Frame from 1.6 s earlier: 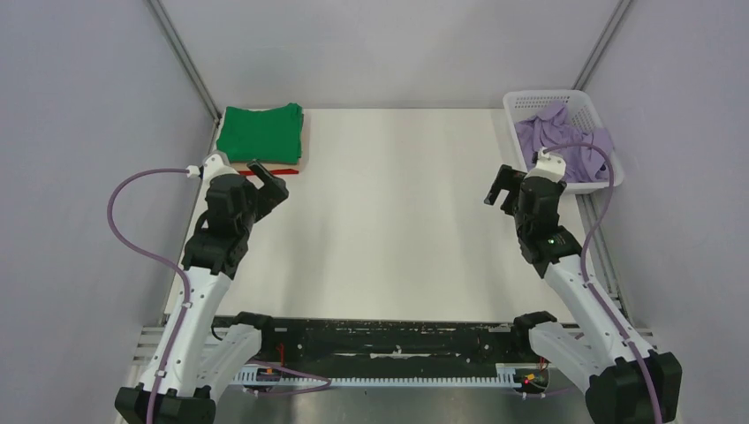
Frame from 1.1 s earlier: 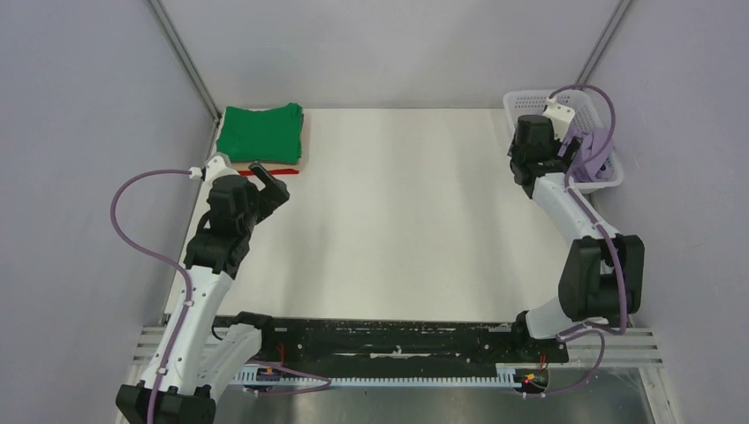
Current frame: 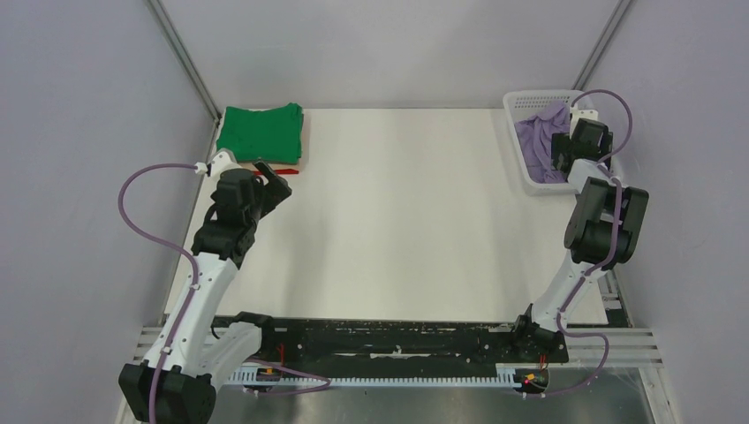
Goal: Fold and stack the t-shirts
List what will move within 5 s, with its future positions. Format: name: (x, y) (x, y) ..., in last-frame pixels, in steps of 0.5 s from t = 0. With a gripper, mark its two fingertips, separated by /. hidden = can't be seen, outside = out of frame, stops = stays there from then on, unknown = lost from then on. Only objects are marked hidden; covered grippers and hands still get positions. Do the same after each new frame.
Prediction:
purple t-shirt: (564, 144) (565, 142) (565, 139) (499, 130) (357, 146) (389, 219) stops
robot's left gripper: (256, 201)/(283, 181) (256, 200)/(283, 180) (263, 205)/(290, 187) (266, 204)/(292, 187) (265, 209)/(290, 190) (270, 231)/(293, 210) (297, 259)/(320, 240) (315, 242)/(321, 238) (319, 235)/(319, 235) (317, 233)/(317, 233) (313, 213)/(313, 213)
robot's right gripper: (567, 162)/(602, 162) (591, 162)/(592, 162) (599, 114)/(600, 114) (498, 41)/(499, 41) (423, 96)/(424, 95) (446, 182)/(479, 176) (452, 204)/(485, 201) (420, 178)/(449, 173) (404, 158)/(432, 153) (412, 168)/(433, 166) (427, 168)/(427, 168)

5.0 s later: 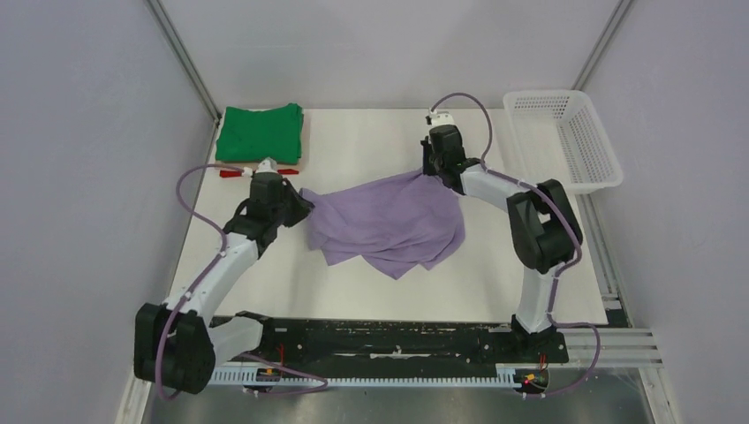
purple t-shirt: (389, 221) (370, 195) (361, 183) (374, 201) (385, 219) (384, 231) (384, 231) (385, 229) (390, 227) stops
robot's left gripper: (311, 205)/(311, 205) (269, 154)/(269, 154) (185, 160)/(185, 160) (211, 117)/(211, 117) (312, 114)/(322, 110) (332, 137)/(361, 130) (325, 233)/(352, 223) (316, 244)/(343, 230) (340, 184)/(366, 172) (363, 168)/(390, 162) (348, 222)/(374, 213)
robot's right gripper: (428, 161)/(429, 161) (475, 104)/(475, 104) (559, 90)/(559, 90) (559, 60)/(559, 59) (471, 104)/(476, 103) (450, 133)/(481, 133) (415, 164)/(444, 159) (409, 197)/(436, 191) (407, 257)/(434, 247) (373, 268)/(397, 246) (405, 231)/(434, 225)

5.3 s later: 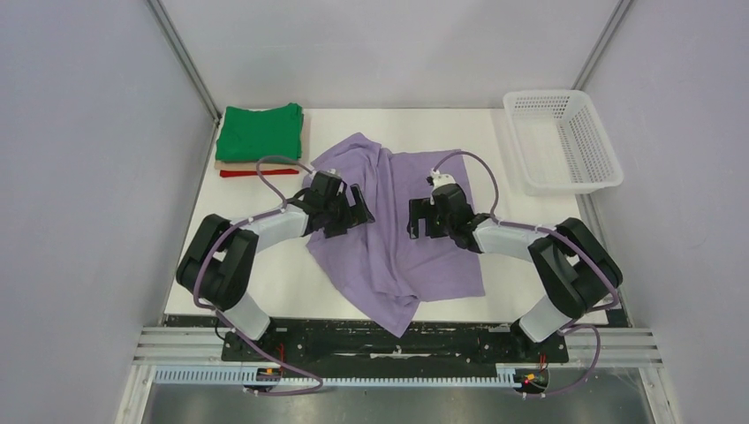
purple t-shirt: (392, 227) (386, 228) (386, 231) (387, 230) (395, 201) stops
robot's left gripper: (346, 230)/(372, 219) (290, 237)/(316, 222) (299, 215)/(327, 201) (319, 193)/(344, 180) (343, 148)/(366, 136) (330, 171)/(361, 166) (300, 272)/(333, 266) (311, 281)/(336, 277) (313, 280)/(330, 278) (320, 281)/(330, 279) (326, 281)/(326, 281)
robot's right gripper: (409, 228)/(438, 224) (432, 240)/(461, 238) (438, 245)/(468, 243) (438, 219)/(468, 221) (443, 182)/(471, 187) (462, 171)/(494, 175) (468, 210)/(500, 214) (470, 217)/(502, 221) (473, 217)/(506, 221) (477, 217)/(510, 222) (482, 235)/(516, 239)

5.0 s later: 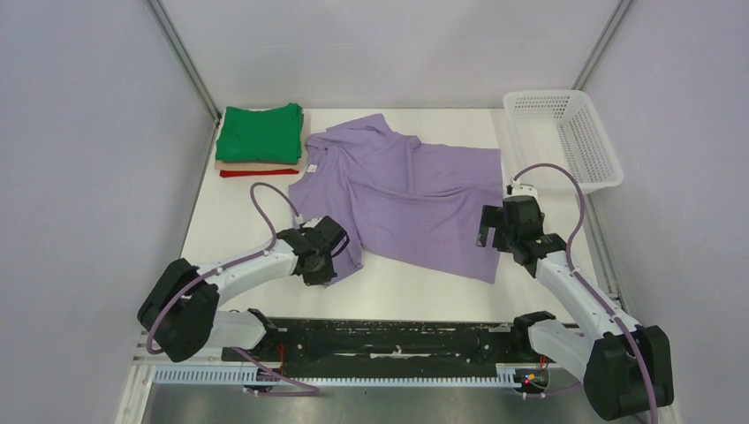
purple t-shirt: (396, 200) (396, 200) (396, 200) (396, 200) (396, 200) (397, 201) (397, 201) (396, 198) (392, 177) (358, 181) (352, 221)
robot's left gripper: (325, 281)/(325, 281) (323, 280)/(323, 280) (322, 282)/(322, 282) (321, 281)/(321, 281) (321, 281)/(321, 281) (320, 281)/(320, 281) (320, 281)/(320, 281) (318, 267)/(318, 267) (299, 175)/(299, 175) (199, 107)/(199, 107) (79, 97)/(79, 97)
robot's right gripper: (482, 235)/(516, 240) (480, 264)/(505, 269) (477, 273)/(495, 277) (480, 271)/(494, 274) (480, 276)/(496, 280) (480, 282)/(497, 286) (480, 282)/(491, 285) (483, 275)/(483, 275) (489, 181)/(489, 181) (554, 126)/(554, 126) (610, 122)/(610, 122)

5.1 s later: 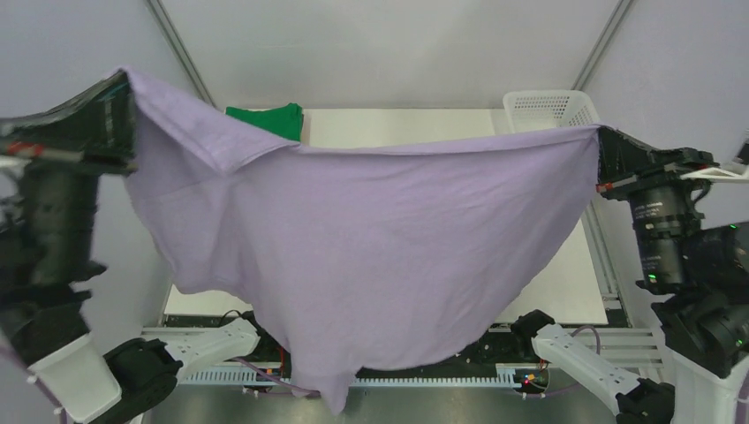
purple t-shirt: (353, 237) (391, 259) (391, 256) (391, 254) (391, 252) (391, 251) (392, 249) (394, 244) (397, 222) (398, 214) (398, 214)
robot's left gripper: (137, 66)/(137, 66) (285, 119)/(285, 119) (324, 143)/(324, 143) (322, 145)/(322, 145) (304, 127)/(321, 121) (317, 136)/(345, 128) (334, 180)/(360, 171) (343, 166)/(368, 156) (352, 144)/(375, 133) (350, 148)/(374, 138) (335, 234)/(368, 231)
robot's right gripper: (603, 121)/(603, 121) (506, 162)/(507, 162) (478, 163)/(478, 163) (481, 159)/(482, 160) (486, 150)/(496, 153) (458, 156)/(489, 161) (445, 183)/(474, 185) (456, 176)/(484, 181) (459, 153)/(487, 160) (458, 156)/(487, 161) (463, 205)/(495, 209)

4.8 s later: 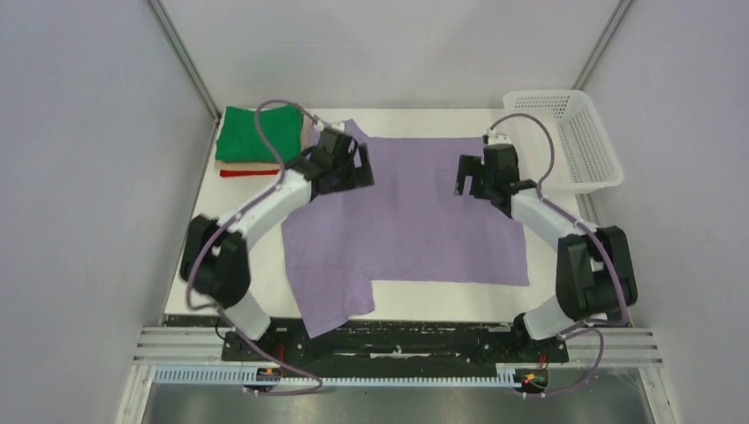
purple t-shirt: (398, 214) (398, 214) (398, 214) (398, 214) (398, 214) (398, 214) (398, 213) (398, 213) (398, 213) (400, 208) (404, 200)
robot's left gripper: (341, 187)/(371, 181) (312, 296)/(343, 295) (303, 330)/(325, 327) (305, 331)/(318, 330) (320, 331)/(333, 331) (330, 332)/(330, 332) (327, 313)/(327, 313) (332, 307)/(332, 307) (333, 307)/(333, 307) (346, 287)/(346, 287) (345, 233)/(345, 233)
robot's right gripper: (459, 185)/(490, 188) (465, 197)/(497, 201) (472, 198)/(505, 203) (480, 200)/(513, 207) (484, 200)/(517, 209) (488, 208)/(520, 218) (507, 240)/(539, 256) (508, 270)/(527, 283) (516, 273)/(521, 277) (511, 266)/(511, 266) (504, 231)/(504, 232)

